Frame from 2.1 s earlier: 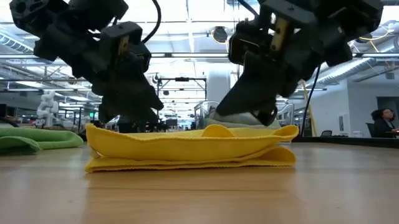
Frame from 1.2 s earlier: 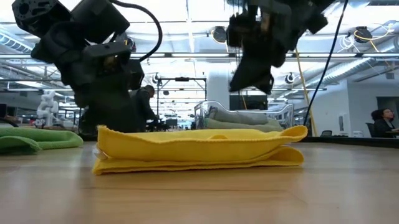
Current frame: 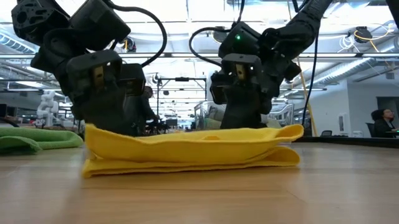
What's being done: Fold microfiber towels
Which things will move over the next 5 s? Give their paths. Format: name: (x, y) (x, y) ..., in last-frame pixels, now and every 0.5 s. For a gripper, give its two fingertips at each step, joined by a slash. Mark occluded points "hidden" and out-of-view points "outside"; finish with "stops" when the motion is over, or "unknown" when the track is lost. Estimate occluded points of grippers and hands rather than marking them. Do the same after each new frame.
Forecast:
yellow microfiber towel: (192, 151) (196, 140) (190, 128) (187, 130) (198, 129) (208, 130) (218, 131) (221, 131) (221, 131) (221, 131) (230, 133)
robot's left gripper: (129, 157)/(130, 151) (132, 132)/(132, 132) (146, 107)/(146, 107) (149, 108)/(149, 108) (162, 109)/(162, 108) (188, 107)/(188, 107) (172, 118)/(172, 118) (184, 100)/(184, 101) (172, 112)/(172, 112) (186, 105)/(185, 105) (184, 121)/(183, 122)
robot's right gripper: (224, 134)/(228, 144) (218, 113)/(218, 114) (215, 96)/(215, 96) (220, 108)/(220, 108) (227, 114)/(227, 114) (232, 109)/(232, 109) (241, 111)/(241, 111) (242, 99)/(242, 99) (242, 104)/(242, 104) (251, 115)/(251, 115) (262, 109)/(262, 109)

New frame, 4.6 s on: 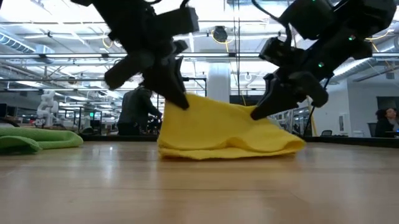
yellow microfiber towel: (221, 131) (232, 133) (241, 134) (241, 135) (237, 137) (234, 138) (209, 128) (228, 129) (244, 130) (241, 130) (236, 130)
robot's left gripper: (187, 106)/(187, 107) (184, 125)/(183, 125) (176, 134)/(175, 134) (174, 142)/(173, 142) (182, 149)/(181, 150) (184, 138)/(184, 139) (163, 119)/(163, 120) (183, 147)/(183, 148) (219, 129)/(220, 129) (236, 106)/(237, 105) (247, 95)/(248, 94)
robot's right gripper: (254, 116)/(254, 116) (263, 107)/(263, 107) (272, 99)/(271, 100) (288, 44)/(286, 66) (290, 77)/(290, 78) (276, 166)/(276, 166) (267, 167)/(267, 167) (273, 150)/(273, 150) (303, 126)/(303, 126) (280, 119)/(280, 119) (256, 168)/(256, 168)

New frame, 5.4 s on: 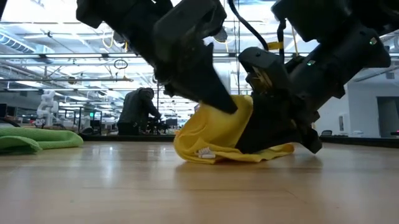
yellow microfiber towel: (229, 134) (231, 135) (234, 138) (236, 138) (224, 140) (221, 137) (218, 138) (216, 139) (216, 139) (217, 141) (237, 141)
robot's left gripper: (234, 111)/(235, 110) (239, 112)/(244, 109) (253, 116)/(258, 114) (258, 117)/(261, 115) (258, 121)/(269, 110) (224, 44)/(230, 30) (239, 102)/(243, 99) (248, 117)/(253, 114) (235, 109)/(247, 103) (256, 129)/(260, 126) (257, 94)/(260, 91)
robot's right gripper: (247, 157)/(247, 157) (249, 132)/(251, 134) (270, 98)/(274, 102) (264, 107)/(265, 107) (276, 156)/(277, 156) (275, 161)/(275, 161) (275, 161)/(275, 161) (275, 162)/(275, 162) (275, 161)/(275, 161) (275, 161)/(275, 161) (277, 147)/(278, 148)

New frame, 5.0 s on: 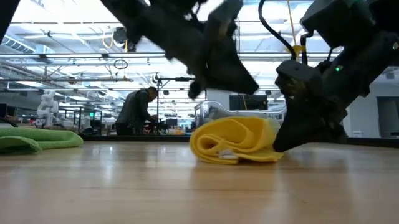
yellow microfiber towel: (237, 141) (238, 141) (238, 141) (240, 141) (243, 141) (246, 141) (247, 138) (248, 135) (244, 136) (238, 139) (238, 145)
robot's left gripper: (257, 94)/(260, 91) (206, 80)/(209, 76) (209, 76)/(213, 72) (222, 71)/(226, 67) (241, 103)/(245, 99) (253, 82)/(274, 68) (267, 110)/(285, 106) (277, 110)/(278, 110) (279, 111)/(279, 110) (289, 107)/(289, 107) (297, 135)/(300, 135)
robot's right gripper: (277, 147)/(278, 148) (280, 117)/(295, 130) (263, 108)/(280, 126) (263, 116)/(264, 117) (281, 114)/(281, 114) (281, 111)/(281, 111) (274, 106)/(274, 106) (289, 105)/(299, 115) (313, 143)/(317, 146) (312, 165)/(313, 166) (306, 159)/(306, 160)

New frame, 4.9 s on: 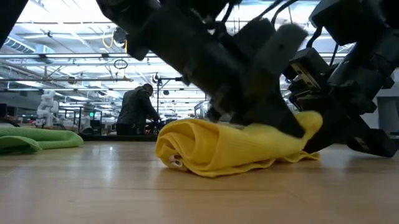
yellow microfiber towel: (236, 146) (251, 143) (251, 144) (247, 147) (238, 146) (233, 147) (217, 148) (214, 149) (224, 148) (219, 144) (214, 140)
robot's left gripper: (301, 130)/(303, 129) (286, 133)/(305, 130) (249, 92)/(258, 86) (214, 164)/(216, 163) (221, 101)/(221, 101) (226, 134)/(228, 132) (207, 107)/(209, 102) (155, 139)/(181, 122) (162, 170)/(186, 152) (185, 149)/(186, 148) (170, 128)/(170, 127)
robot's right gripper: (306, 162)/(306, 162) (313, 133)/(321, 139) (291, 90)/(295, 95) (317, 145)/(317, 145) (300, 87)/(300, 87) (311, 139)/(311, 139) (317, 116)/(317, 116) (340, 99)/(340, 100) (328, 102)/(328, 103) (266, 78)/(269, 87) (226, 67)/(225, 95)

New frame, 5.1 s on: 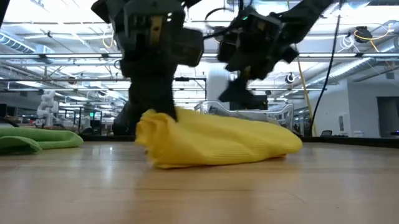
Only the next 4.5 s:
yellow microfiber towel: (213, 139) (210, 137) (206, 132) (199, 136) (204, 131) (229, 109) (231, 93) (234, 88) (234, 103) (235, 105)
robot's left gripper: (170, 125)/(170, 125) (169, 114)/(169, 113) (168, 115)/(168, 114) (167, 115)/(167, 114) (166, 116)/(166, 116) (186, 77)/(186, 77) (216, 57)/(216, 57) (213, 79)/(213, 79) (209, 95)/(210, 94) (202, 81)/(207, 76)
robot's right gripper: (227, 70)/(223, 98) (235, 104)/(223, 127) (229, 99)/(226, 105) (225, 105)/(210, 120) (234, 147)/(223, 154) (258, 99)/(257, 100) (251, 66)/(250, 66) (246, 80)/(246, 80) (247, 103)/(248, 104) (248, 107)/(248, 110)

